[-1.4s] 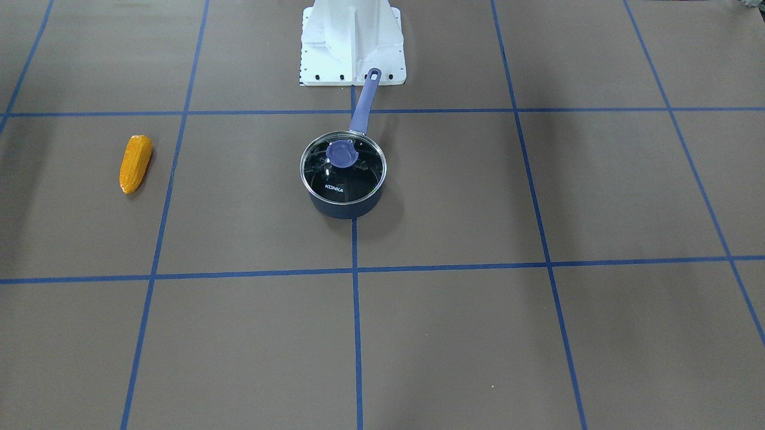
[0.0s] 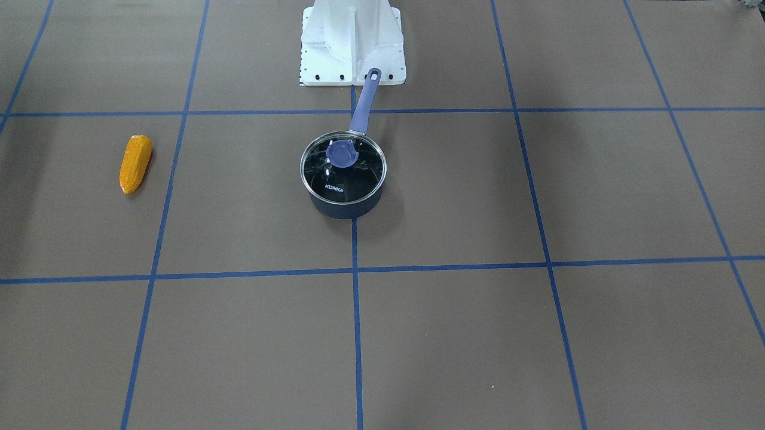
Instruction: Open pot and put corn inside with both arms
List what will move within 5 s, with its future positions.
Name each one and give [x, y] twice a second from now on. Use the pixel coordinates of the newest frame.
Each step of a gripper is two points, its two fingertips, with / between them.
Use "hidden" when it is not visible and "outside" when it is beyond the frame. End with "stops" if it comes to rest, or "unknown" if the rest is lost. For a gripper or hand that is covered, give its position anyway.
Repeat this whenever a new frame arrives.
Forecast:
robot's left gripper: outside outside outside/[729, 179] [640, 208]/[593, 199] [487, 190]/[438, 189] [386, 168]/[338, 170] [368, 159]/[323, 161] [367, 157]/[323, 159] [364, 155]/[320, 157] [363, 160]/[320, 162] [358, 162]/[322, 163]

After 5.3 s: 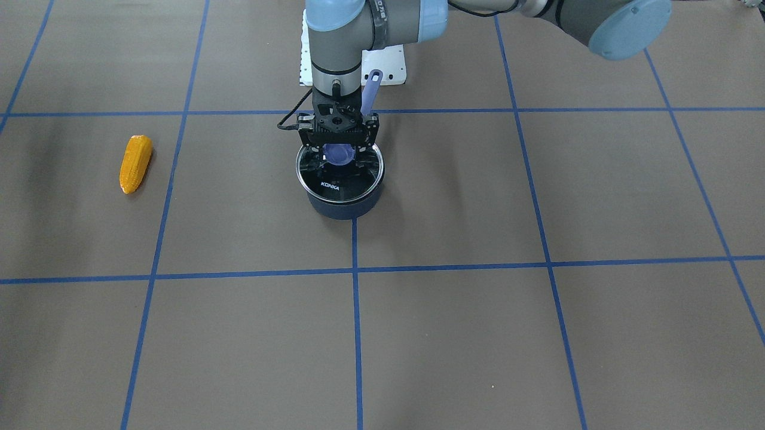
glass lid with blue knob: [339, 166] [387, 148] [441, 133] [528, 145] [601, 152] [646, 157] [650, 158] [651, 163] [649, 171] [648, 179] [648, 180]
robot's left gripper: [354, 160]/[323, 161] [367, 129]/[334, 127] [458, 128]/[424, 122] [557, 145]/[522, 136] [652, 150]/[617, 138] [666, 175]/[637, 161] [668, 161]/[642, 149] [673, 162]/[646, 150] [670, 175]/[643, 163] [675, 183]/[637, 166] outside/[729, 167]
robot's right gripper: outside outside outside outside [11, 222]/outside [13, 223]/outside [13, 224]/outside [14, 224]/outside [14, 225]/outside [18, 221]/outside [70, 198]/[19, 203]

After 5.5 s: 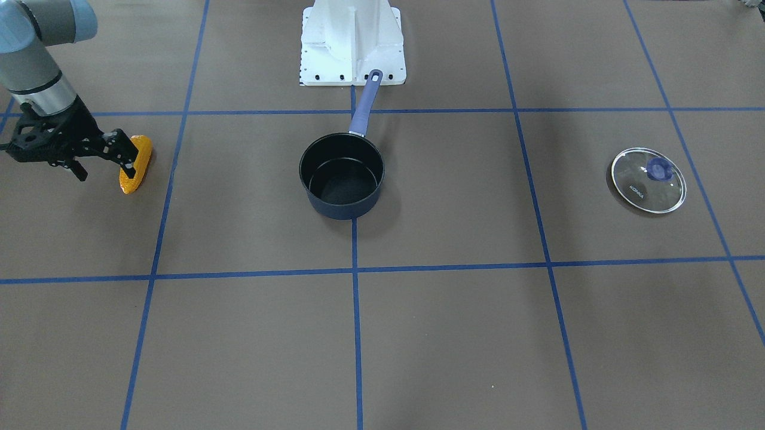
yellow corn cob: [135, 164] [134, 164] [133, 164] [134, 164] [138, 165] [180, 166] [277, 166] [330, 172] [332, 179] [327, 180] [334, 180]
robot's right gripper: [129, 176]/[82, 178] [153, 167]/[110, 166] [138, 164]/[97, 164] [146, 172]/[112, 173] [146, 171]/[129, 172] [204, 195]/[186, 194] [297, 176]/[278, 176] [356, 172]/[334, 172] [364, 172]/[317, 172] [235, 230]/[174, 235] outside

